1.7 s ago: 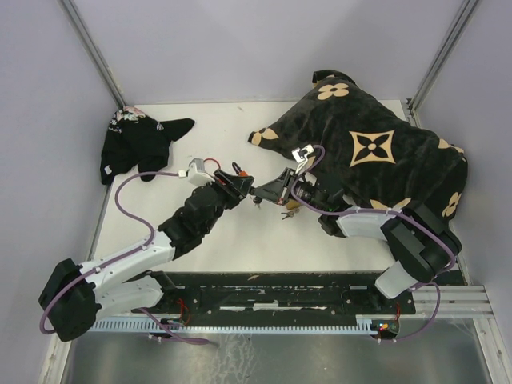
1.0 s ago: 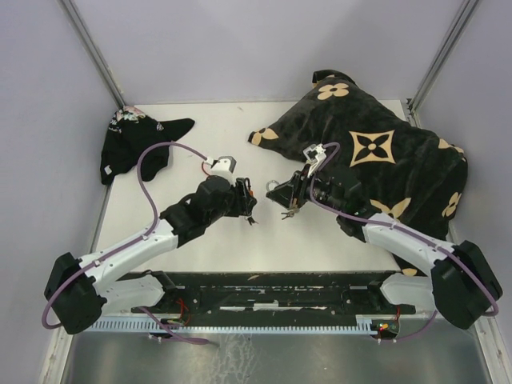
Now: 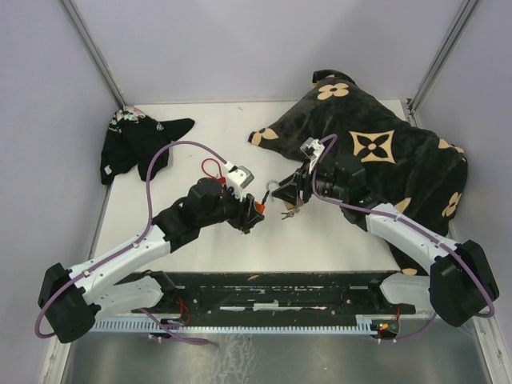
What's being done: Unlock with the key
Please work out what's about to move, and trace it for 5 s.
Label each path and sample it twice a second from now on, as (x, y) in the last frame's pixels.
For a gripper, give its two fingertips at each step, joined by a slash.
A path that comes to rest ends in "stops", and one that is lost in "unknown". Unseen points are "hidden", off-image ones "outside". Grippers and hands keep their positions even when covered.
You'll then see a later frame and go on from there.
orange padlock: (260, 205) (261, 203) (261, 200) (262, 200) (261, 200) (258, 202) hidden (258, 201) (255, 202) hidden (275, 204)
black-headed keys: (246, 229) (249, 229) (248, 223) (253, 225) (253, 225) (250, 228) (257, 223) (254, 219) (252, 217) (258, 217) (282, 215)
robot's left gripper: (254, 208)/(264, 216) (256, 205)/(265, 214) (255, 201)/(265, 209) (257, 202)/(267, 209) (257, 202)/(267, 209) (249, 205)/(261, 210) (249, 211)/(262, 211) (240, 209)/(260, 206) (213, 204)/(233, 196) (189, 215)/(209, 202) (195, 207)/(215, 194)
robot's right gripper: (272, 193)/(279, 184) (270, 192)/(275, 185) (274, 195)/(279, 188) (270, 190)/(275, 185) (267, 189)/(269, 187) (269, 192)/(269, 192) (268, 194)/(268, 194) (269, 190)/(272, 189) (251, 198)/(261, 191) (237, 210)/(248, 202) (256, 205)/(269, 198)

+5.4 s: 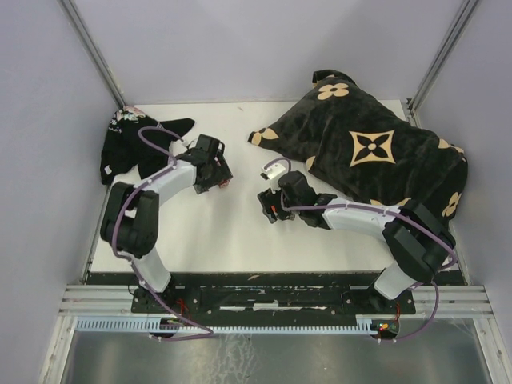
red cable padlock: (214, 173) (217, 174) (237, 200) (232, 203) (222, 209) (233, 212) (232, 210) stops
robot's left gripper: (207, 189)/(227, 179) (216, 183)/(224, 180) (235, 207)/(244, 207) (235, 212)/(244, 210) (214, 219)/(222, 216) (230, 221)/(239, 219) (231, 218)/(240, 216) (224, 220)/(243, 214) (231, 185)/(251, 184) (244, 184)/(255, 186) (247, 190)/(254, 192)
robot's right gripper: (265, 210)/(281, 198) (272, 205)/(289, 194) (276, 203)/(293, 192) (279, 200)/(297, 190) (279, 200)/(297, 190) (279, 200)/(297, 190) (279, 200)/(297, 190) (280, 201)/(298, 191) (281, 199)/(300, 189) (292, 192)/(315, 184) (293, 191)/(316, 184)

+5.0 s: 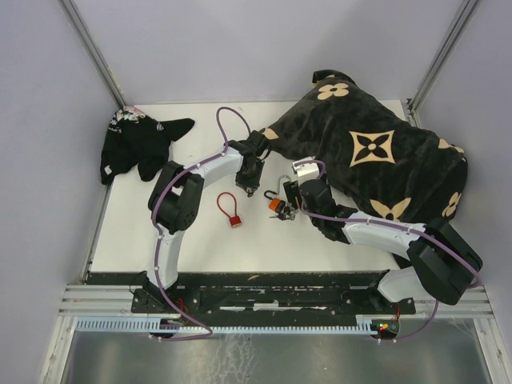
small silver keys: (250, 193) (258, 210) (262, 217) hidden hidden hidden (256, 213) (253, 210) (251, 209) (247, 193) (244, 186)
robot's left gripper: (248, 190)/(254, 191) (256, 207)/(258, 208) (240, 203)/(249, 203) (224, 209)/(236, 205) (225, 209)/(237, 206) (231, 209)/(240, 205) (244, 209)/(251, 204) (248, 209)/(253, 205) (251, 206)/(251, 206) (247, 182)/(247, 182) (243, 180)/(243, 180)
robot's right gripper: (293, 191)/(316, 184) (290, 194)/(311, 186) (269, 203)/(285, 191) (260, 222)/(268, 211) (261, 222)/(265, 216) (266, 222)/(267, 219) (258, 217)/(260, 215) (253, 214)/(254, 212) (252, 212)/(254, 209) (254, 206)/(268, 190) (266, 201)/(287, 186)

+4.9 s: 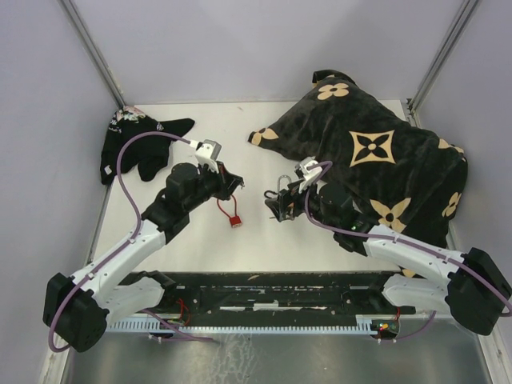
small silver keys: (242, 185) (254, 193) (260, 197) (262, 198) (263, 200) (263, 200) (262, 200) (266, 200) (270, 206) (273, 208) (274, 209)
robot's left gripper: (242, 178)/(242, 178) (254, 186)/(254, 186) (260, 190)/(260, 190) (263, 191)/(263, 191) (263, 193)/(263, 193) (264, 193)/(264, 193) (261, 189)/(263, 192) (237, 186)/(254, 186) (218, 214)/(241, 207) (222, 219)/(244, 213) (224, 222)/(241, 218)
robot's right gripper: (266, 200)/(287, 185) (263, 199)/(277, 184) (264, 202)/(267, 191) (263, 201)/(264, 194) (263, 199)/(263, 195) (262, 199)/(262, 199) (262, 199)/(262, 199) (265, 198)/(265, 198) (270, 203)/(270, 203) (274, 202)/(274, 202) (275, 206)/(275, 206)

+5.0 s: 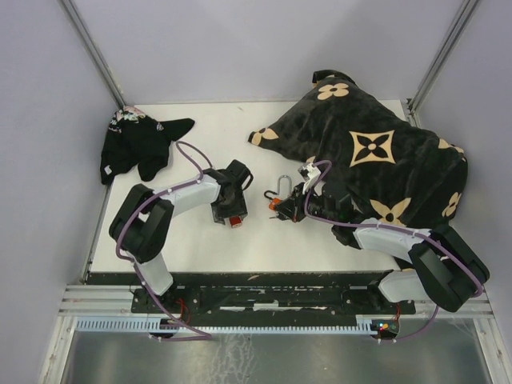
red cable padlock: (230, 210) (230, 209) (237, 199) stops
small silver keys: (274, 210) (268, 208) (262, 219) (258, 221) (255, 219) stops
robot's left gripper: (225, 222)/(241, 218) (230, 220)/(239, 218) (237, 209)/(245, 204) (241, 207)/(248, 202) (243, 207)/(250, 202) (244, 208)/(251, 202) (245, 207)/(252, 201) (245, 207)/(252, 201) (246, 210)/(253, 204) stops
robot's right gripper: (275, 206)/(275, 206) (273, 208)/(273, 208) (262, 222)/(262, 222) (259, 224)/(259, 224) (254, 220)/(254, 220) (254, 218)/(254, 218) stops

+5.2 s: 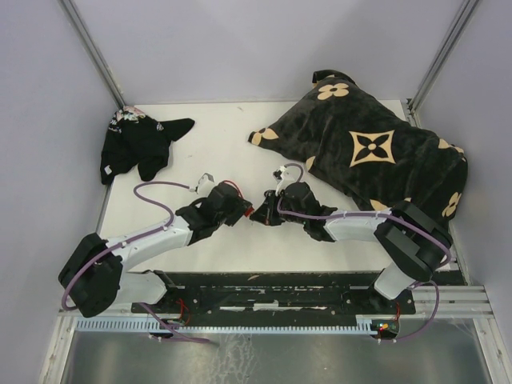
red cable padlock: (239, 197) (235, 194) (234, 195) (235, 196) (236, 197) (236, 198) (231, 192) (225, 189) (224, 191) (226, 194) (226, 196)
small silver keys: (252, 218) (252, 214) (252, 214) (252, 215) (253, 215) (254, 215) (249, 208) (245, 206) (246, 206) (247, 209) (246, 211)
robot's left gripper: (245, 212)/(251, 205) (242, 205)/(248, 199) (241, 208)/(247, 201) (243, 209)/(249, 202) (244, 209)/(250, 203) (246, 210)/(251, 204) (244, 201)/(247, 196) (239, 197)/(241, 194) (238, 198)/(241, 195) (238, 202)/(240, 199) (238, 203)/(241, 199)
robot's right gripper: (252, 214)/(252, 214) (250, 208)/(253, 208) (254, 208)/(258, 206) (253, 214)/(256, 212) (253, 214)/(253, 214) (254, 213)/(254, 213) (251, 205)/(251, 205) (247, 202)/(247, 202) (247, 202)/(247, 203) (255, 203)/(262, 201) (247, 213)/(256, 199)

